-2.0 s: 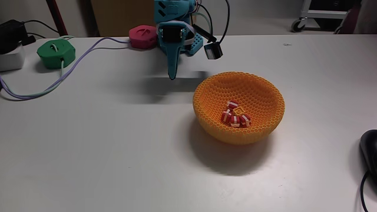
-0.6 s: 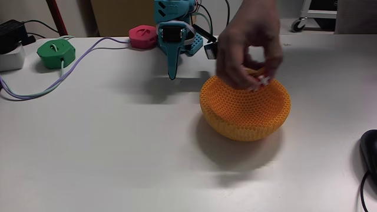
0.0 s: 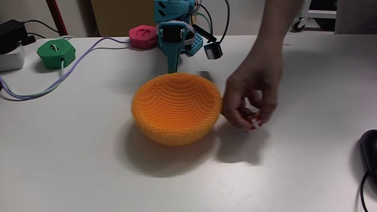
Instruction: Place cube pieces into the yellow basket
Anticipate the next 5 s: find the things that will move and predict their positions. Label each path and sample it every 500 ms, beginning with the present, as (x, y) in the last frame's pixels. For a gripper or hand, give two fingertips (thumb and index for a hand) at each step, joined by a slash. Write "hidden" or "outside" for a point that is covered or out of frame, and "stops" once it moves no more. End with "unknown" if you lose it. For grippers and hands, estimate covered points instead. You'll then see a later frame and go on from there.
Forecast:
yellow honeycomb basket: (177, 108) (97, 103) stops
red and white cube: hidden hidden (283, 89) hidden hidden (239, 74) stops
red and white cube: (249, 126) (222, 128) (223, 137) (223, 137) (223, 137) (250, 124) stops
red and white cube: (256, 122) (230, 138) (236, 149) stops
yellow cube: (258, 116) (230, 124) (285, 98) (278, 90) (272, 83) hidden (269, 79) stops
teal robot gripper: (171, 79)/(173, 78) (171, 79)/(173, 78) (171, 79)/(173, 78) (171, 79)/(173, 78) (171, 79)/(173, 78) (171, 79)/(173, 78) (171, 79)/(173, 78) (169, 79)/(171, 78) (171, 78)/(177, 76) (208, 74)/(223, 68) (227, 76)/(245, 70)
human hand: (263, 121)/(250, 128) (236, 130)/(224, 144) (292, 104)/(274, 111) (276, 101)/(261, 109) (261, 98)/(248, 107) (259, 117)/(252, 125) outside outside outside outside outside

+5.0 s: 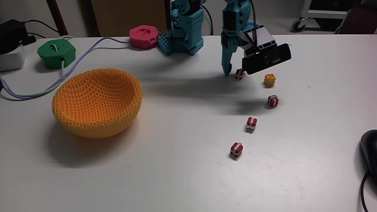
red and white cube: (239, 74) (243, 72) (221, 61) (113, 75) (100, 108) (104, 109) stops
red and white cube: (273, 101) (273, 101) (273, 101) (273, 101) (273, 101) (273, 101) (273, 101) (277, 101) (173, 92) (134, 96) (118, 104)
teal robot gripper: (227, 76)/(245, 70) (238, 78)/(246, 75) (216, 68)/(226, 65) (108, 79)/(118, 78) (119, 79)/(157, 81) (224, 92)/(252, 84) (251, 104)/(276, 95) (270, 105)/(282, 98) (168, 96)/(179, 90) (166, 101)/(182, 95) (196, 111)/(217, 104)

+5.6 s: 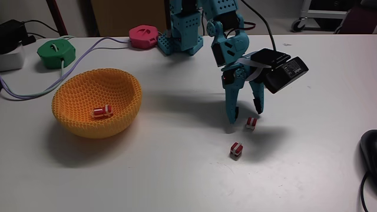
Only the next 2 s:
red and white cube: (252, 123) (250, 124) (198, 110) (118, 93) (103, 105)
teal robot gripper: (233, 123)/(260, 114) (234, 131)/(254, 122) (191, 115)/(204, 110) (137, 98)/(157, 95) (189, 117)/(222, 113)

